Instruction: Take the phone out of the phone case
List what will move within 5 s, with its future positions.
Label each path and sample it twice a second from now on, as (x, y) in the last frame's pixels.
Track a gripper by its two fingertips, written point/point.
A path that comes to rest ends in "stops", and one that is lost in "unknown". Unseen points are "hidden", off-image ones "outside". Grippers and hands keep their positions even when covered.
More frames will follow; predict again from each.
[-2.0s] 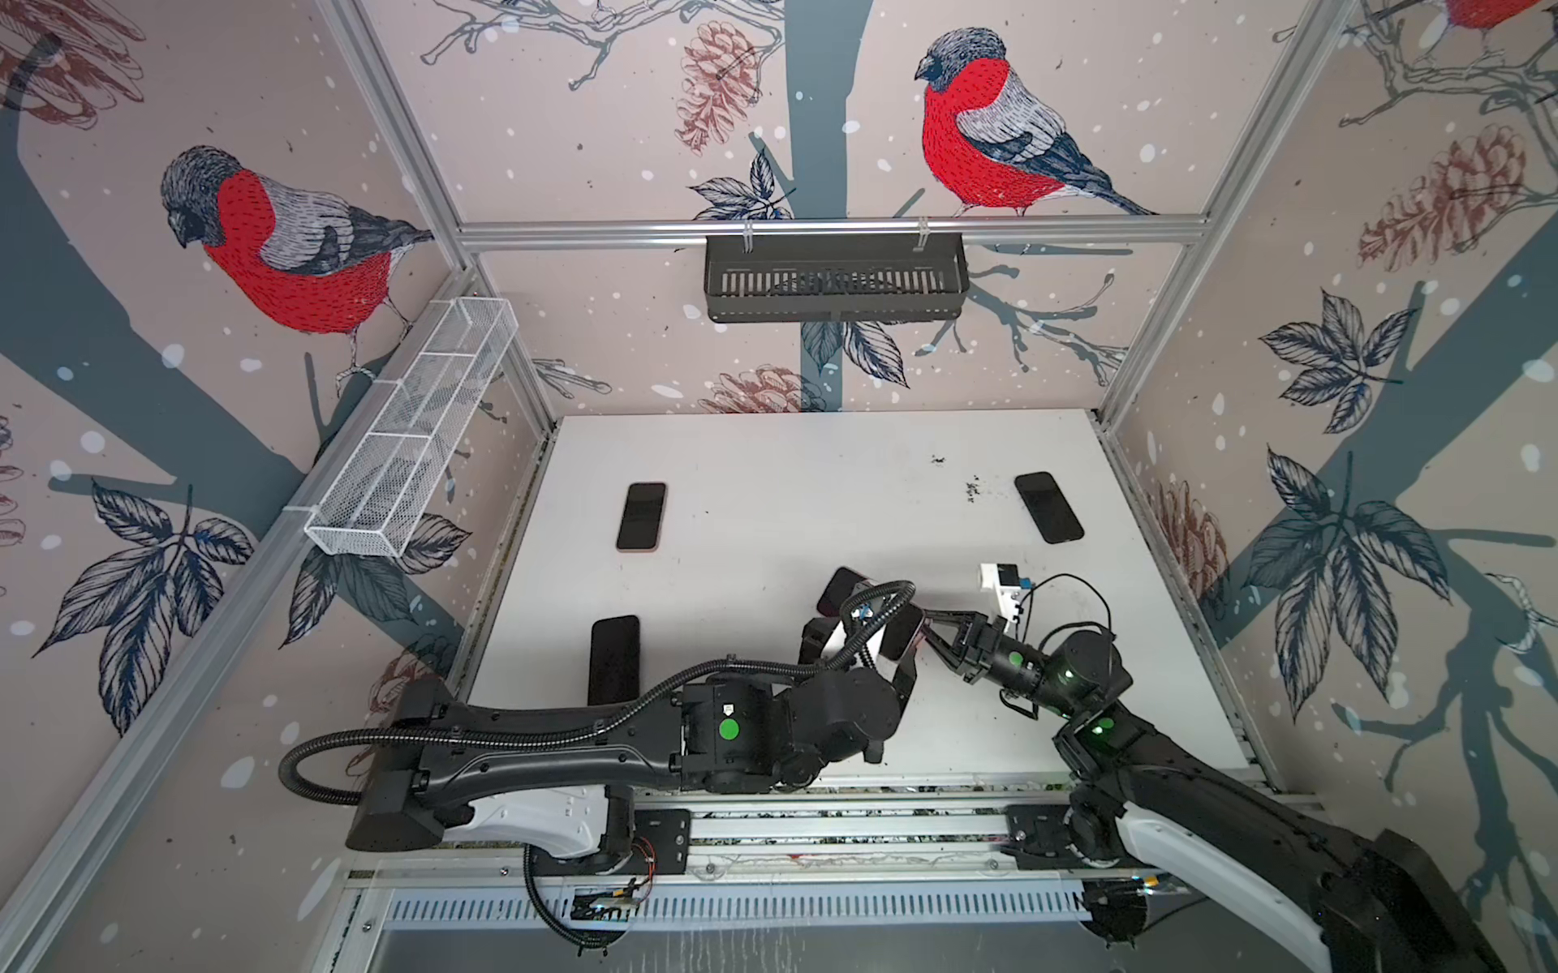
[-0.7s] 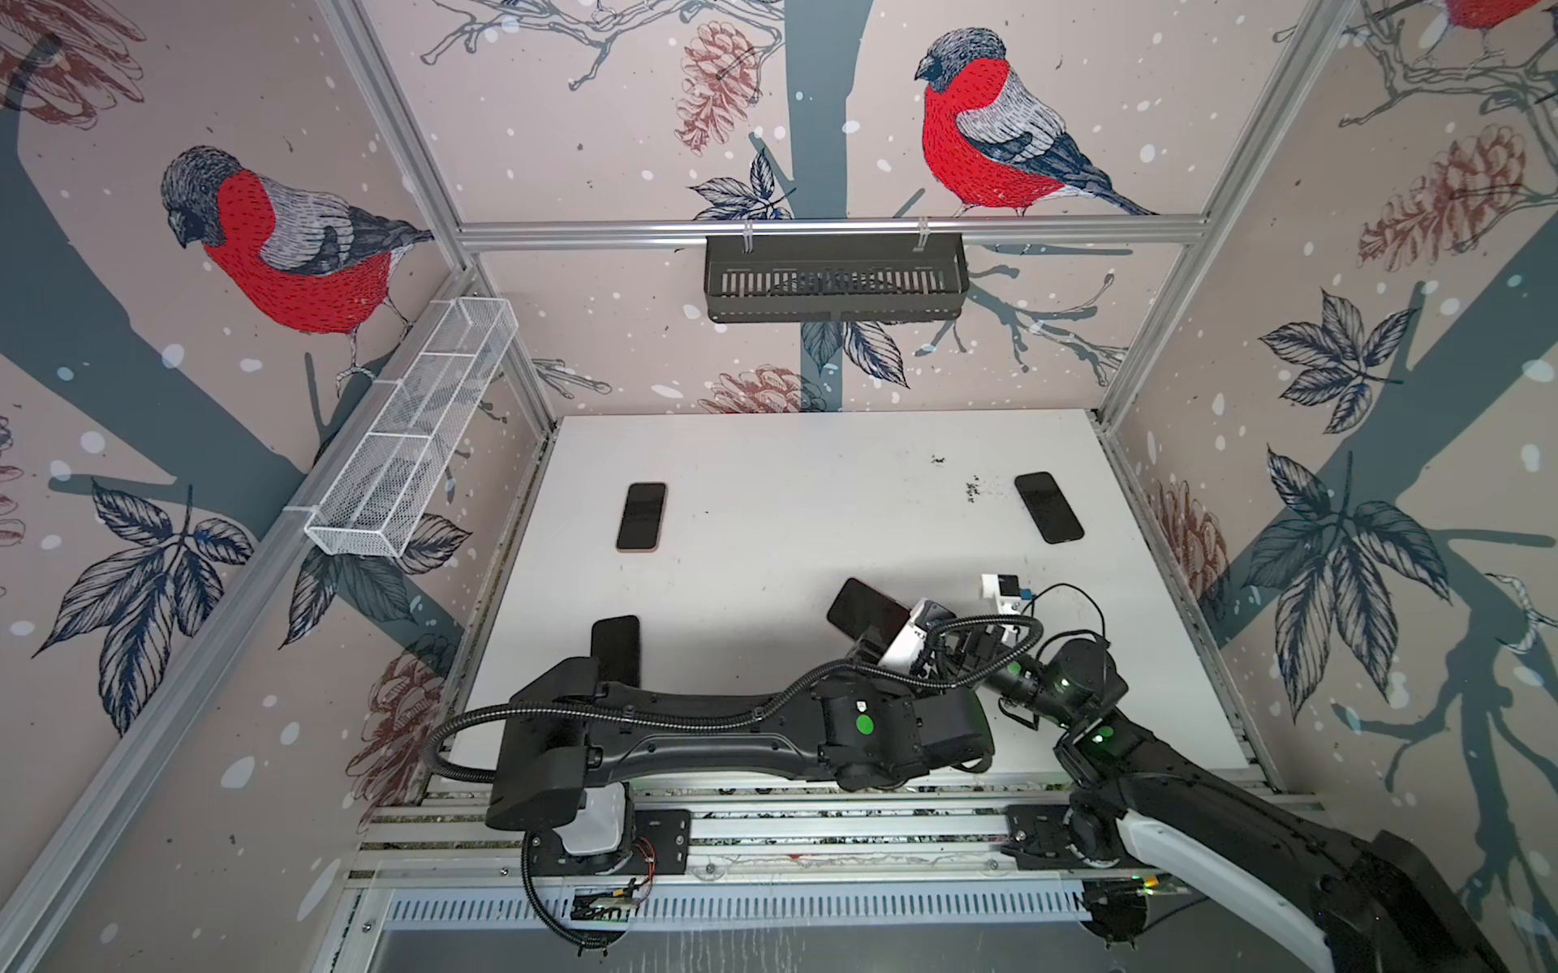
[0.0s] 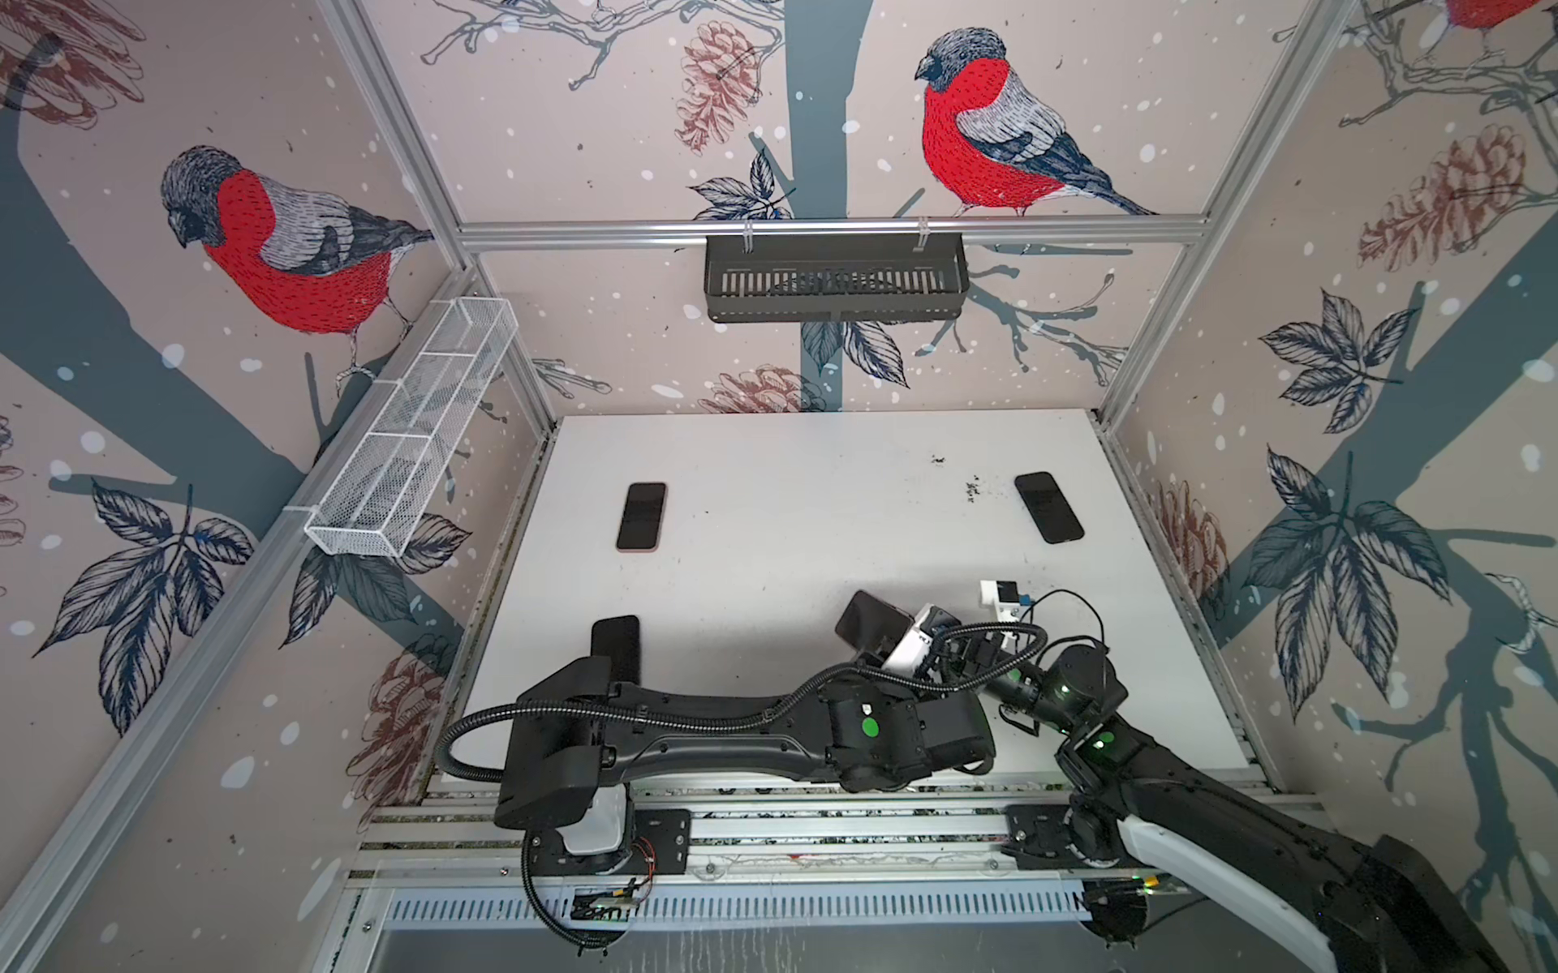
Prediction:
black phone: (886, 635) (874, 641) (840, 658) (840, 648) (842, 654) (830, 662) stops
pink phone case: (886, 635) hidden (884, 630) (913, 613) (918, 628) (903, 645) (901, 645) (892, 653) (886, 662) stops
robot's left gripper: (884, 640)/(895, 647) (875, 641)/(880, 644) (868, 635)/(874, 639) (844, 647)/(847, 652) (842, 672)/(844, 677) (833, 681)/(834, 685) (828, 684)/(828, 689) (827, 679)/(831, 707) (823, 671)/(830, 718) (828, 668)/(839, 724) (828, 671)/(842, 732)
robot's right gripper: (912, 631)/(912, 633) (915, 638)/(915, 640) (923, 639)/(923, 641) (955, 623)/(955, 626) (952, 638)/(952, 642) (937, 653)/(938, 657) (937, 652)/(937, 656) (925, 658)/(926, 663) (909, 659)/(917, 689) (902, 673)/(922, 712) (916, 681)/(944, 712)

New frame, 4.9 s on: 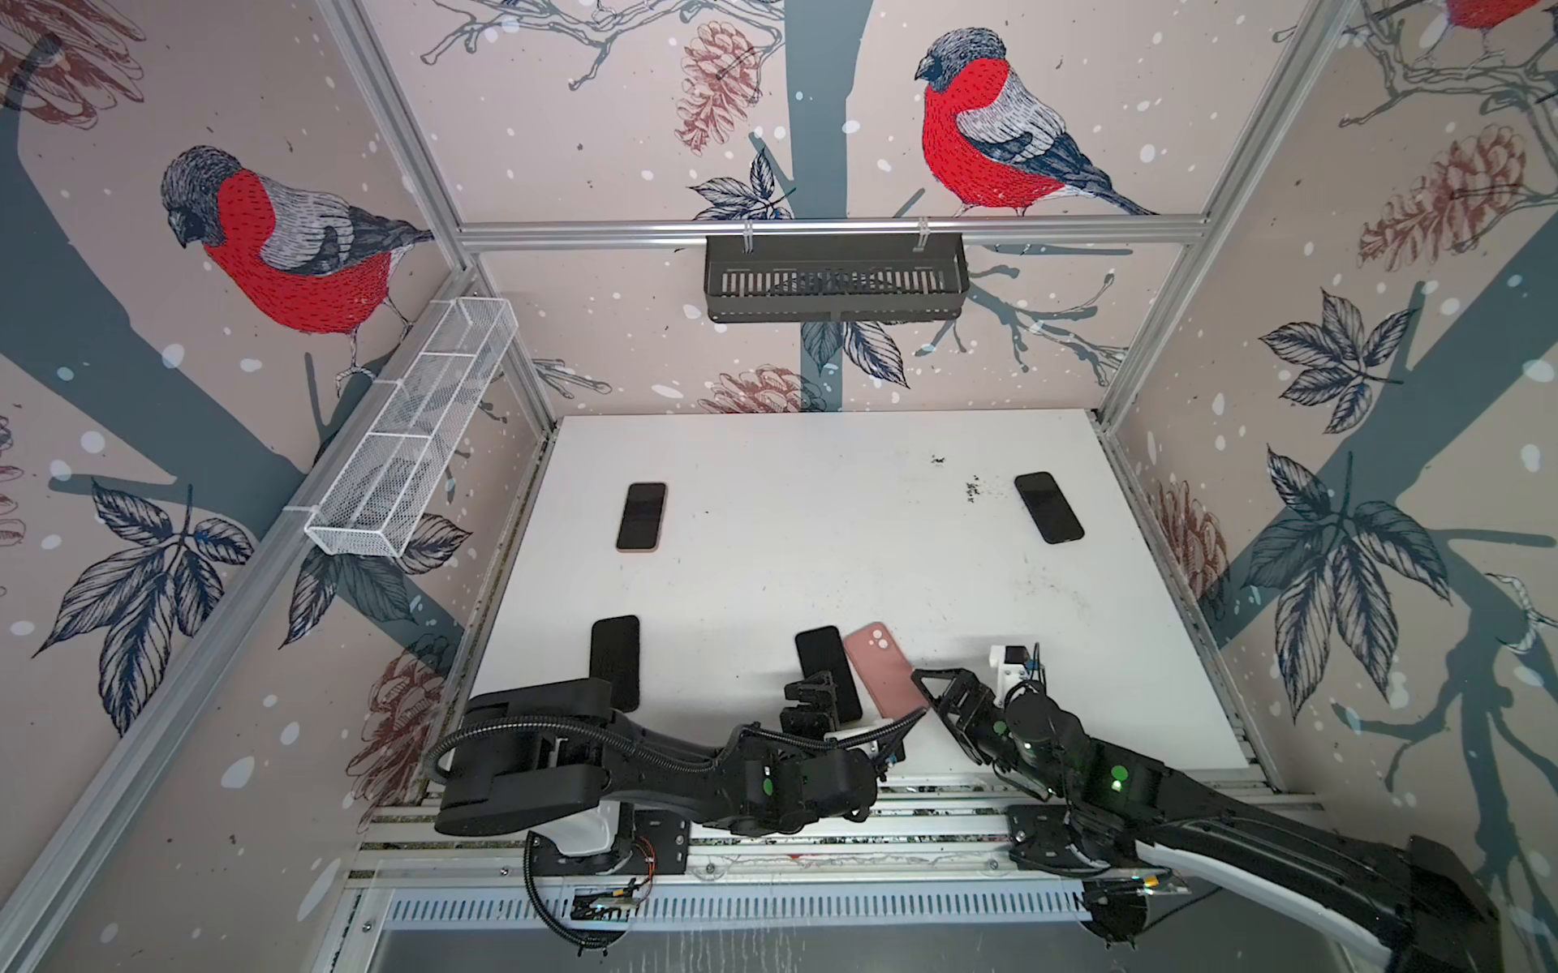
black phone: (828, 674) (829, 674) (830, 674) (825, 675) (820, 676) (819, 676) (819, 676) (812, 676) (793, 676) (774, 676) (774, 676)
pink phone case: (886, 671) (887, 673) (889, 674) (878, 673) (868, 672) (866, 673) (868, 676) (861, 676) (843, 678) (825, 679) (825, 679)
robot's left gripper: (826, 675)/(837, 734) (833, 634)/(881, 691) (780, 618)/(847, 651) (772, 625)/(839, 654) (763, 625)/(831, 652) (756, 625)/(825, 648) (762, 629)/(831, 651) (759, 630)/(828, 650) (750, 635)/(819, 652) (700, 625)/(768, 621) (624, 610)/(689, 594)
robot's right gripper: (915, 676)/(938, 709) (907, 670)/(948, 687) (903, 659)/(932, 661) (904, 669)/(911, 669) (893, 668)/(894, 668) (887, 679)/(888, 679) (885, 673)/(896, 675) (864, 677)/(881, 680) (829, 679)/(849, 683) (844, 662)/(901, 668) (903, 650)/(950, 649)

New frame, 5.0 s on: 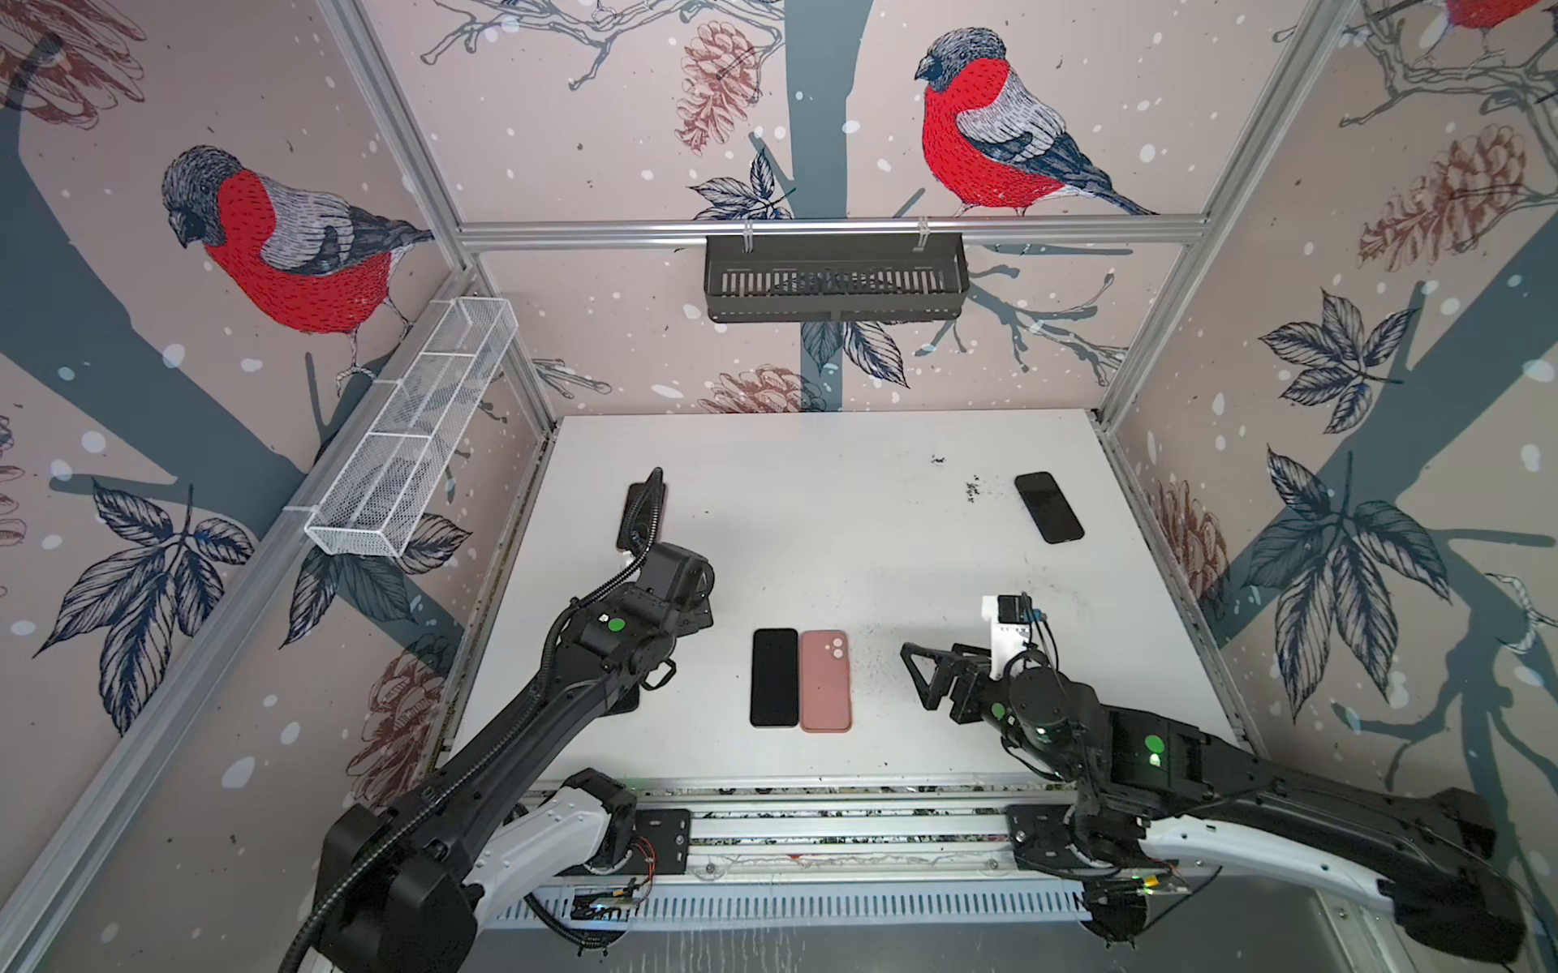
robot's left gripper: (624, 610)/(689, 594) (601, 621)/(662, 606) (586, 646)/(644, 624) (587, 652)/(643, 626) (610, 633)/(665, 614) (627, 624)/(682, 610) (617, 640)/(675, 624) (606, 654)/(657, 613) (602, 711)/(637, 651) (603, 732)/(634, 669) (597, 753)/(628, 688)

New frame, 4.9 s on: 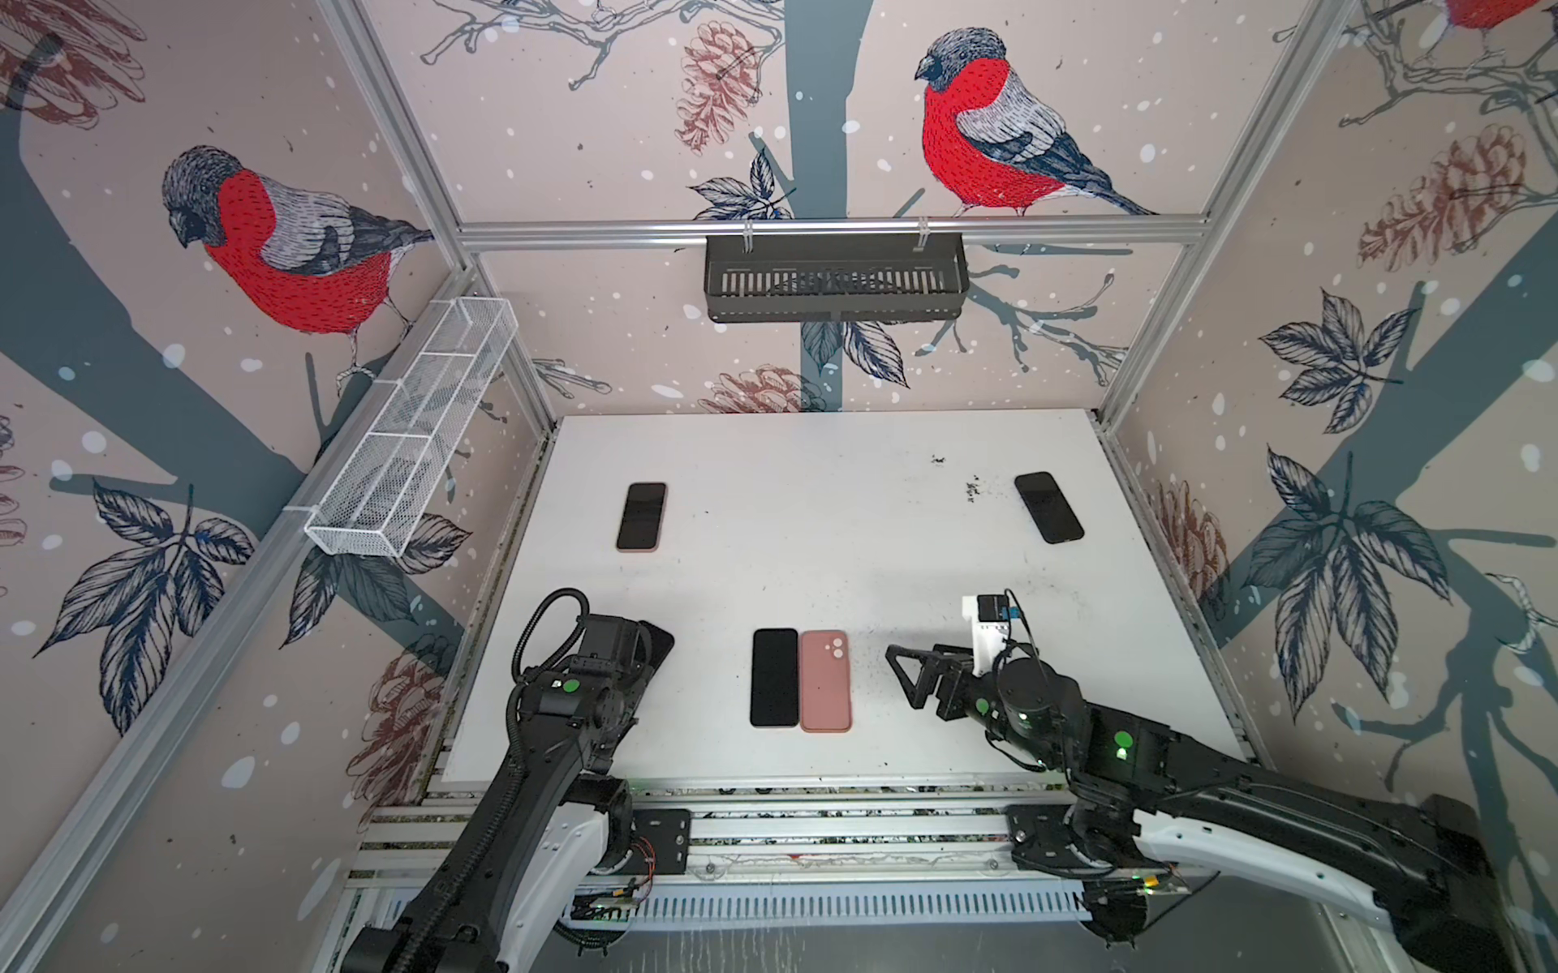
black phone in dark case: (633, 669) (633, 667) (640, 633) (643, 625) stops
robot's left gripper: (597, 748)/(628, 683) (613, 736)/(644, 675) (640, 689)/(669, 637) (642, 656)/(685, 616) (631, 610)/(686, 591) (638, 581)/(693, 579) (626, 603)/(679, 613) (618, 610)/(670, 619) (623, 619)/(672, 625) stops

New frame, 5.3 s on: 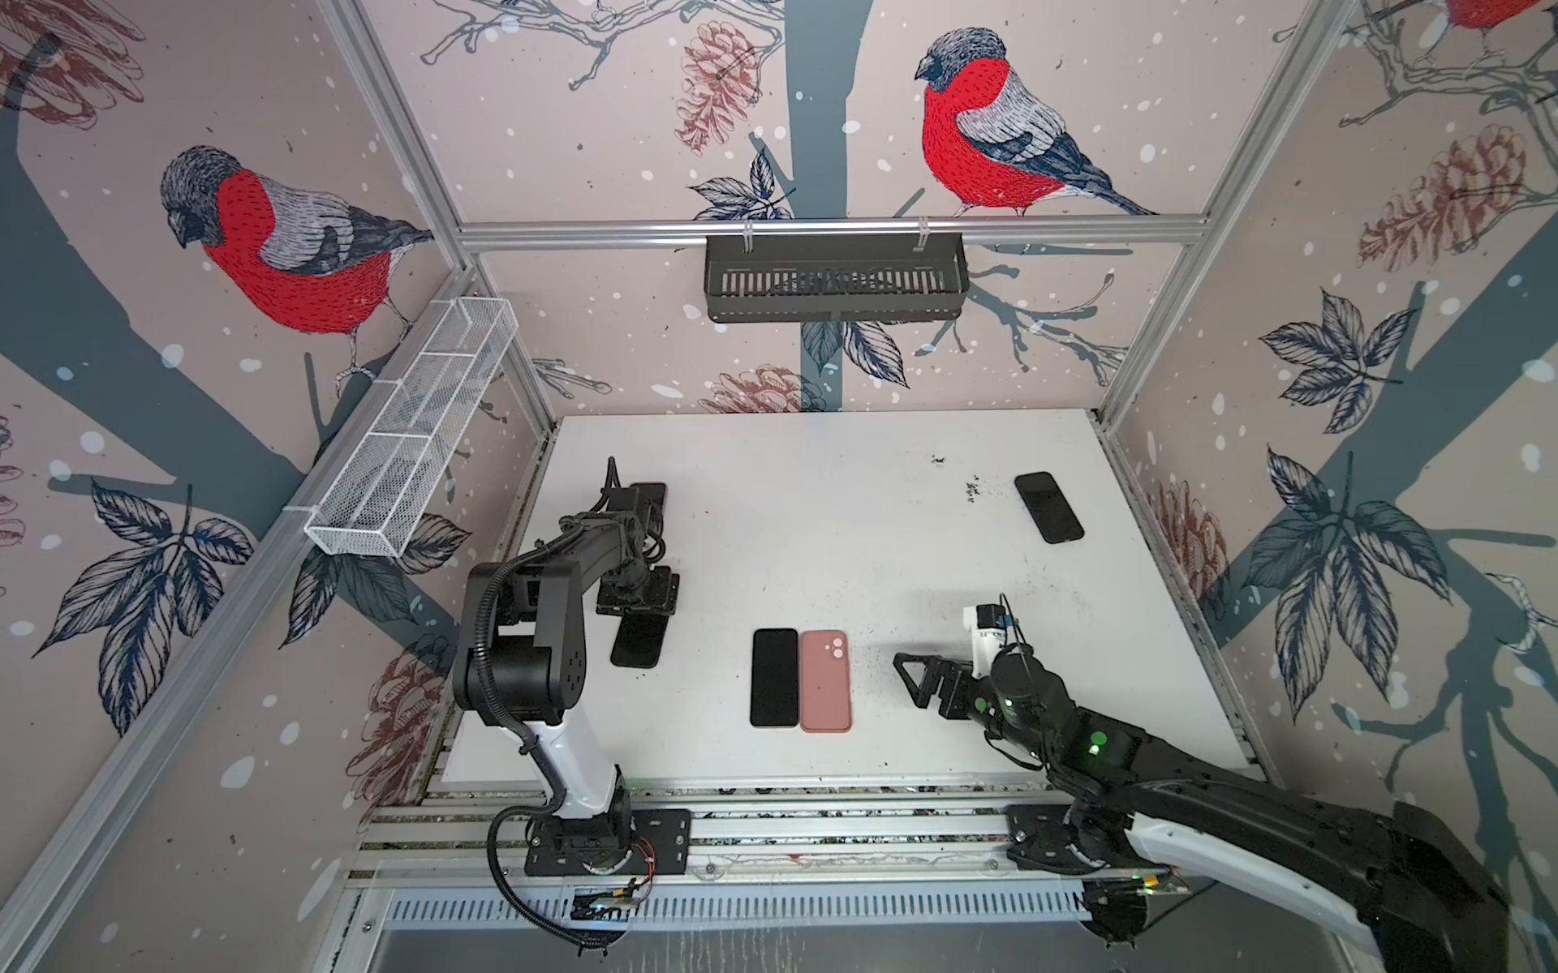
black phone in dark case: (643, 620) (650, 613) (683, 598) (726, 591) (781, 598) (799, 605) (809, 612) (856, 603) (879, 602) (872, 623) (874, 630)
robot's left gripper: (627, 619)/(671, 619) (635, 603)/(678, 599) (654, 589)/(694, 582) (716, 576)/(751, 567) (766, 588)/(807, 587) (781, 595)/(823, 596) (795, 602)/(837, 606) (809, 580)/(854, 622) (840, 581)/(862, 647) (851, 577)/(858, 611) (862, 612)/(863, 620)
robot's right gripper: (897, 659)/(938, 663) (901, 657)/(941, 660) (895, 658)/(934, 657) (838, 659)/(872, 636) (793, 653)/(821, 628) (798, 650)/(814, 638) (811, 647)/(815, 644) (862, 627)/(865, 622) (879, 626)/(881, 620) (875, 643)/(876, 636) (872, 650)/(873, 643)

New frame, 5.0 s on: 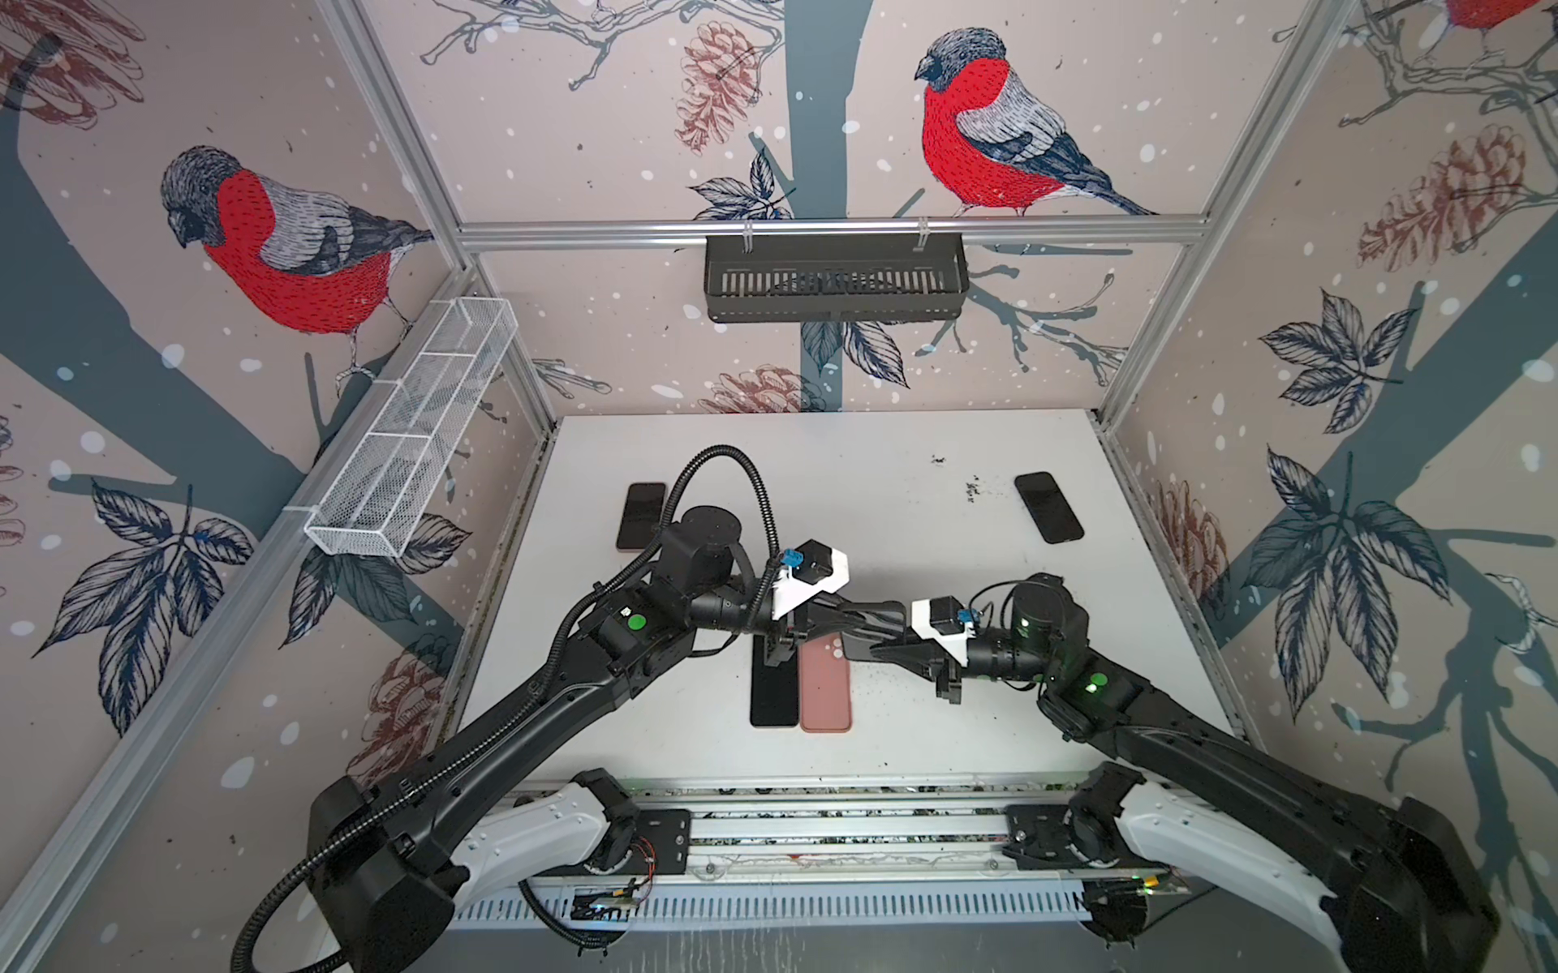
black phone in dark case: (874, 630) (830, 540) (864, 508) (869, 516) (879, 525) (881, 528) (882, 528) (885, 528) (885, 539) (888, 553) (881, 555)
robot's left gripper: (862, 612)/(863, 620) (810, 531)/(815, 534) (828, 510)/(829, 508) (831, 520)/(830, 518) (841, 529)/(841, 528) (844, 531)/(843, 529) (845, 533)/(844, 531) (849, 534)/(849, 531) (861, 546)/(861, 544) (848, 550)/(848, 548) (843, 555)/(843, 553)
robot's right gripper: (872, 650)/(873, 643) (917, 565)/(957, 531) (937, 568)/(953, 557) (952, 575)/(948, 561) (947, 570)/(940, 561) (940, 568)/(938, 566) (939, 568)/(938, 566) (938, 572)/(938, 570) (927, 582)/(927, 581) (937, 601)/(959, 575) (936, 625)/(936, 598)

